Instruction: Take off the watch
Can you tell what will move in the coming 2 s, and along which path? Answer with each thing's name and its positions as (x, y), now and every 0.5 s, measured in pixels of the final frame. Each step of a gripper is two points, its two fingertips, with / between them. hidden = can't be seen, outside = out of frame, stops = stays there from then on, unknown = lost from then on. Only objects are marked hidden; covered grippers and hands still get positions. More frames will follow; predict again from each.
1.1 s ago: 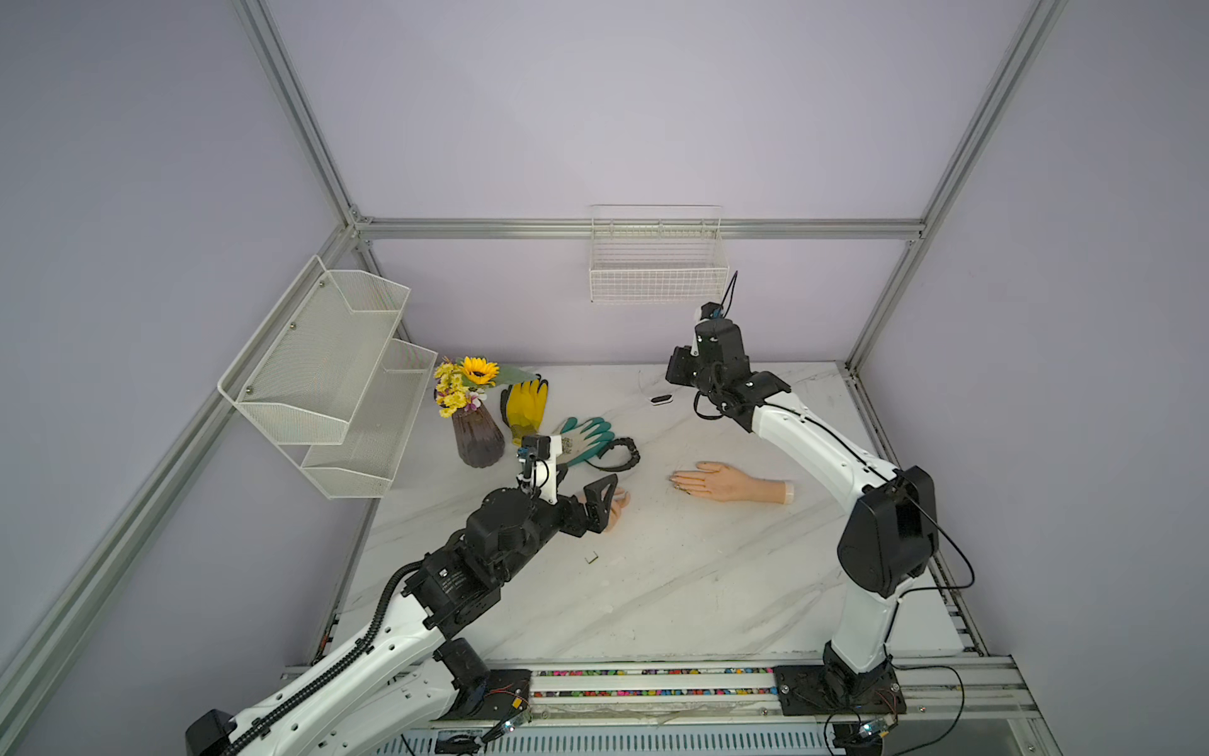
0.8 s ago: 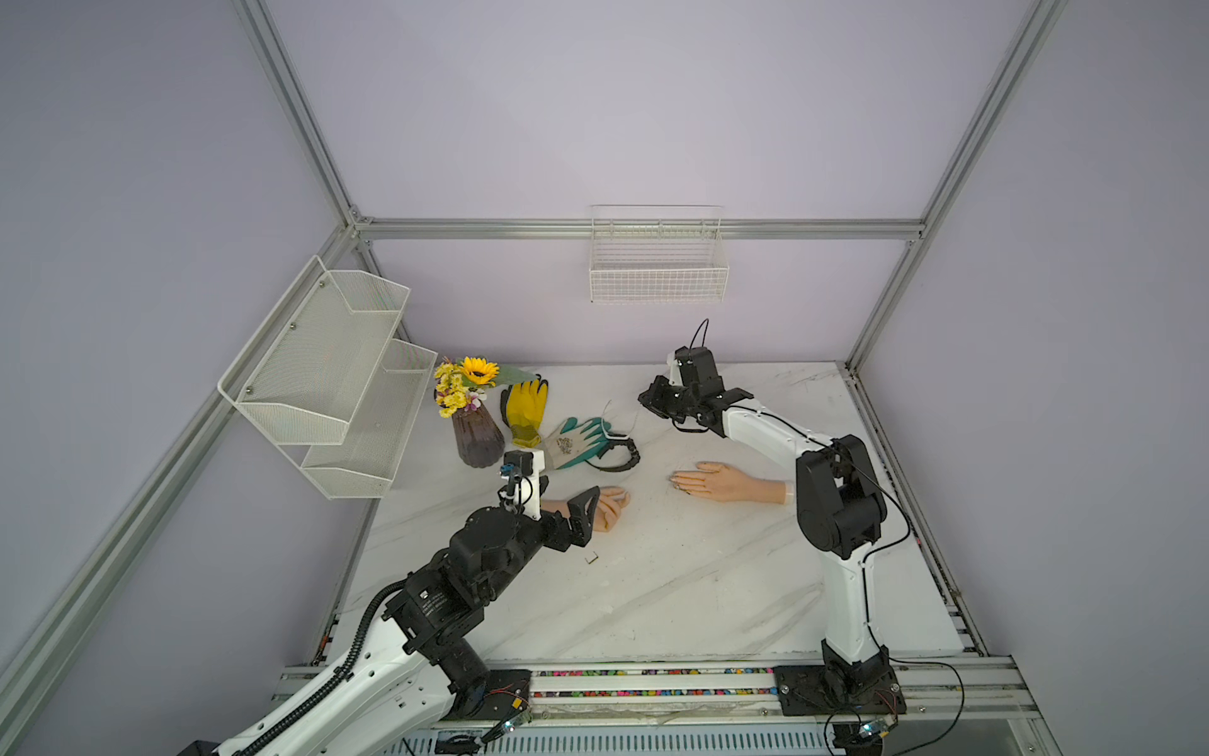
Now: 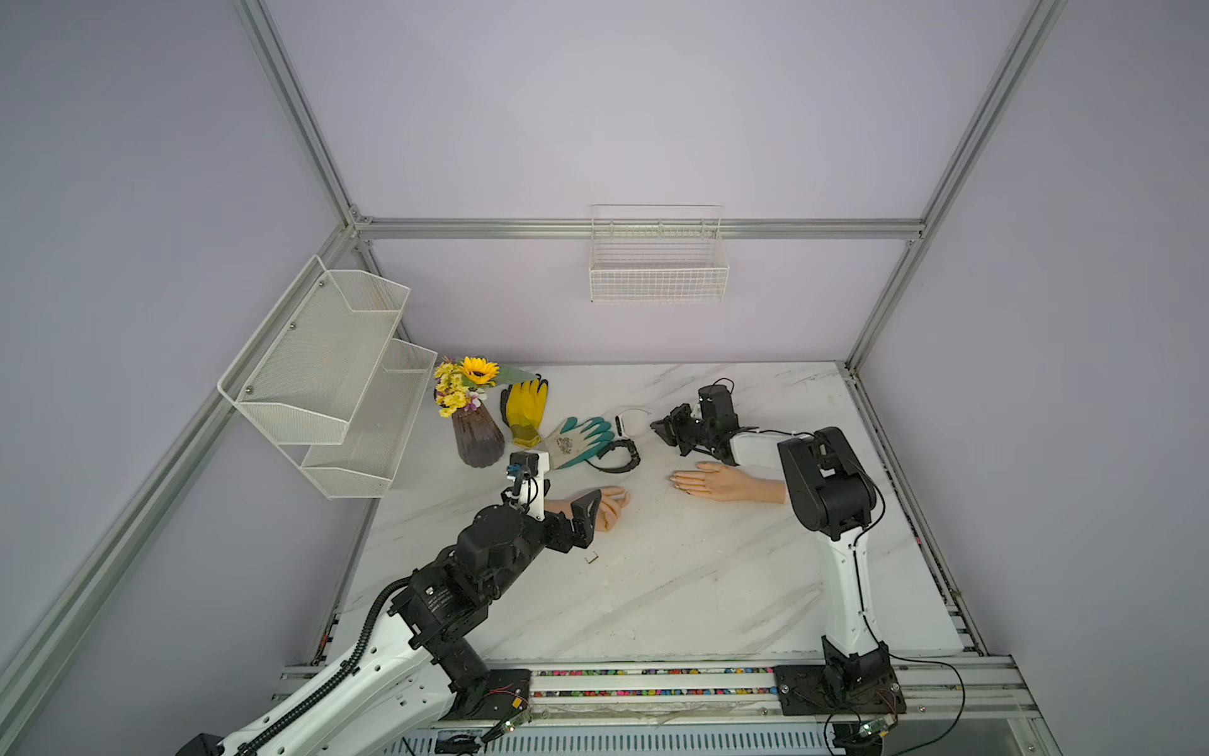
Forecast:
robot's left gripper: (551, 482)/(600, 493) (534, 477)/(586, 479) (500, 453)/(553, 460) (450, 474)/(500, 471) (451, 464)/(498, 458)
robot's right gripper: (651, 423)/(652, 427) (670, 384)/(681, 403) (778, 351)/(819, 370) (818, 415)/(865, 438) (807, 420)/(856, 433)

